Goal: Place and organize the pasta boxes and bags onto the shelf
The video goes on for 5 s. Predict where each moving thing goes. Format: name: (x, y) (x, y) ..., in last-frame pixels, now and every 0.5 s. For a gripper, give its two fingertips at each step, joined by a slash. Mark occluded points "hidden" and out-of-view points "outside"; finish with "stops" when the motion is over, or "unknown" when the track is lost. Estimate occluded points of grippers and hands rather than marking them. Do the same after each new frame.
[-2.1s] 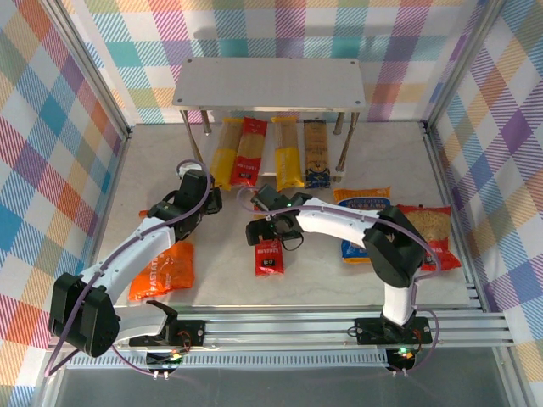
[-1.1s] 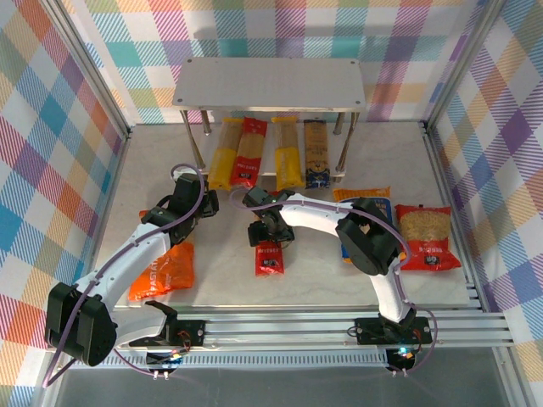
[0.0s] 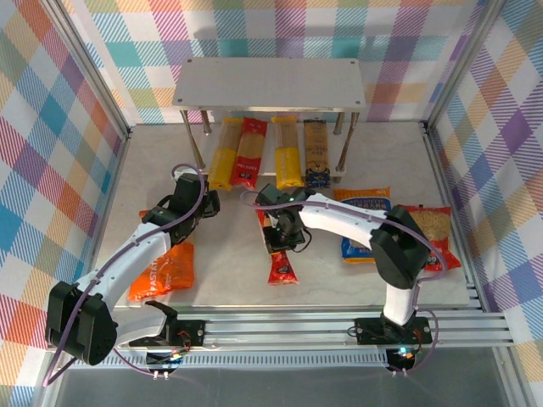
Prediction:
red spaghetti pack: (274, 237) (281, 209) (281, 168) (278, 158) (277, 155) (275, 153) (273, 154) stops
robot's right gripper: (273, 251)/(279, 250) (282, 226)/(288, 225) (276, 174)/(281, 174) (277, 169)/(282, 168) (276, 162)/(281, 162) (273, 158)/(280, 159) (267, 155)/(286, 155) (266, 153)/(288, 154) (279, 149)/(297, 150) (292, 148)/(308, 151) (290, 152)/(306, 155)

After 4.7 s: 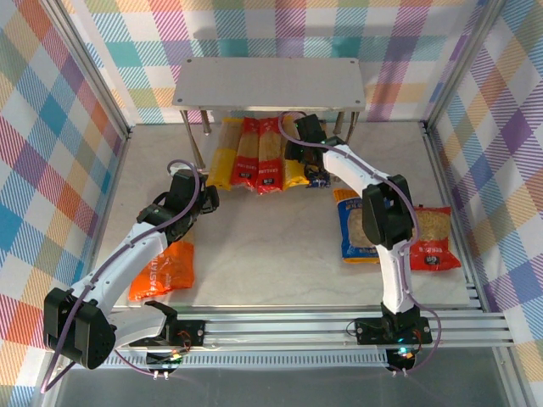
robot's left gripper: (187, 197)/(209, 192) (187, 196)/(209, 192) (187, 196)/(209, 192) (187, 196)/(209, 192) (187, 196)/(209, 192) (187, 196)/(209, 192) (187, 196)/(209, 192) (188, 197)/(210, 193) (187, 197)/(209, 193) (186, 199)/(208, 194) (190, 211)/(210, 207)
robot's right gripper: (292, 151)/(309, 154) (287, 151)/(303, 154) (286, 149)/(301, 153) (290, 152)/(296, 153) (295, 151)/(297, 152) (299, 152)/(301, 153) (300, 152)/(302, 153) (297, 152)/(311, 156) (302, 161)/(320, 164) (320, 178)/(341, 181) (346, 204)/(372, 210)

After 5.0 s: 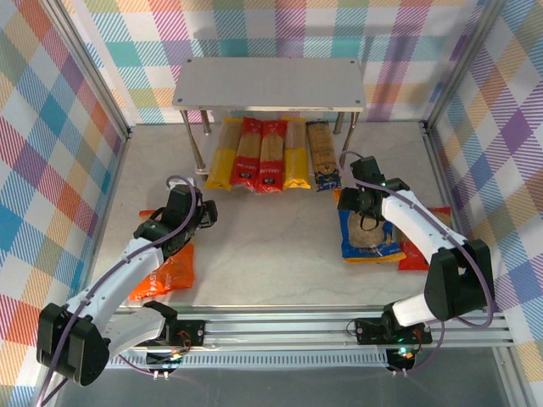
blue and orange pasta bag: (367, 226) (367, 226) (367, 226) (367, 226) (369, 226) (345, 237) (321, 249) (297, 253) (284, 255) stops
red pasta bag: (426, 237) (426, 237) (426, 237) (426, 237) (426, 237) (426, 237) (426, 237) (424, 236) (410, 230) (381, 229) (364, 238)
robot's left gripper: (190, 211)/(210, 207) (254, 242)/(273, 245) (324, 243)/(340, 245) (339, 248)/(352, 249) (348, 251)/(351, 251) (313, 253)/(314, 253) (282, 257)/(283, 257) (257, 258)/(258, 258) (243, 265)/(245, 265) stops
robot's right gripper: (346, 204)/(372, 210) (352, 201)/(380, 210) (353, 196)/(382, 205) (356, 193)/(385, 204) (359, 192)/(388, 203) (369, 194)/(397, 207) (399, 212)/(426, 229) (414, 221)/(439, 239) (399, 215)/(419, 232) (362, 218)/(382, 231) (340, 236)/(362, 246)

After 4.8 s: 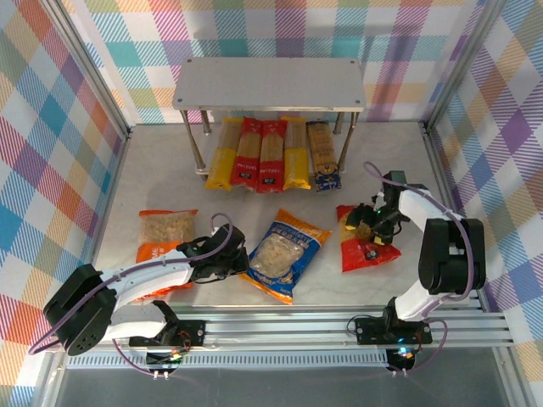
blue and orange pasta bag: (283, 255) (283, 254) (282, 253) (280, 251) (271, 248) (261, 246) stops
red pasta bag: (366, 237) (363, 241) (360, 244) (356, 246) (354, 242) (354, 242) (354, 242) (354, 242) (354, 242) (359, 234) (366, 225)
robot's left gripper: (244, 263)/(245, 263) (243, 261)/(245, 261) (245, 254)/(247, 254) (242, 250)/(245, 250) (235, 250)/(239, 249) (232, 249)/(237, 248) (229, 230)/(249, 228) (232, 225)/(253, 224) stops
robot's right gripper: (349, 229)/(370, 240) (337, 228)/(361, 241) (312, 249)/(336, 256) (300, 249)/(326, 255) (277, 230)/(301, 233) (264, 225)/(287, 227) (311, 218)/(342, 218) (336, 238)/(367, 241) (336, 237)/(365, 243) (340, 240)/(358, 244) (348, 241)/(353, 242)

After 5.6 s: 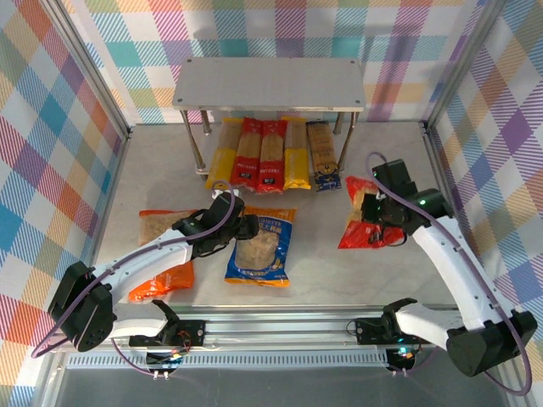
red pasta bag: (373, 215) (357, 148) (340, 82) (342, 60) (339, 65) stops
robot's left gripper: (232, 223)/(252, 222) (232, 220)/(252, 219) (229, 218)/(250, 217) (228, 217)/(249, 216) (228, 217)/(248, 215) (227, 217)/(248, 215) (225, 217)/(246, 216) (235, 224)/(257, 225) (243, 241)/(266, 244) (247, 241)/(270, 245) (258, 241)/(269, 243)
robot's right gripper: (369, 211)/(374, 212) (373, 114)/(379, 115) (341, 65)/(346, 65) (342, 58)/(348, 58) (335, 64)/(340, 65) (322, 67)/(347, 68) (325, 58)/(357, 61) (334, 62)/(368, 63) (342, 152)/(374, 151) (329, 223)/(355, 228) (323, 222)/(349, 229)

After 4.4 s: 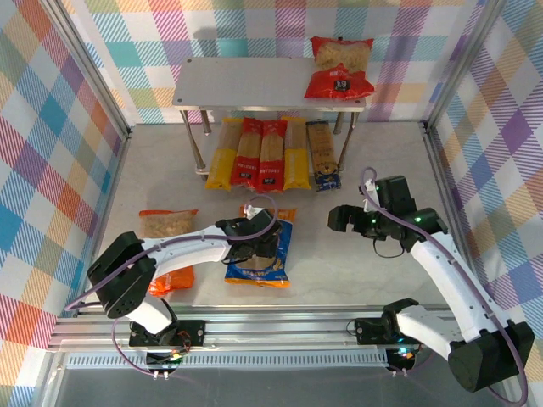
blue and orange pasta bag: (260, 246) (263, 243) (265, 241) (258, 243) (252, 237) (252, 191) (252, 145) (255, 105) (265, 78) (268, 58) (273, 60)
robot's left gripper: (246, 241)/(270, 245) (255, 241)/(271, 244) (263, 240)/(268, 241) (253, 237)/(258, 238) (243, 232)/(248, 233) (234, 211)/(239, 212) (232, 155)/(238, 156) (237, 87)/(244, 88) (247, 66)/(253, 66) (255, 45)/(261, 45) (262, 49)/(268, 48)
robot's right gripper: (331, 221)/(357, 226) (324, 222)/(349, 229) (322, 221)/(347, 228) (321, 220)/(346, 228) (319, 223)/(343, 231) (311, 230)/(337, 237) (298, 243)/(324, 248) (292, 253)/(308, 254) (287, 252)/(304, 253) stops

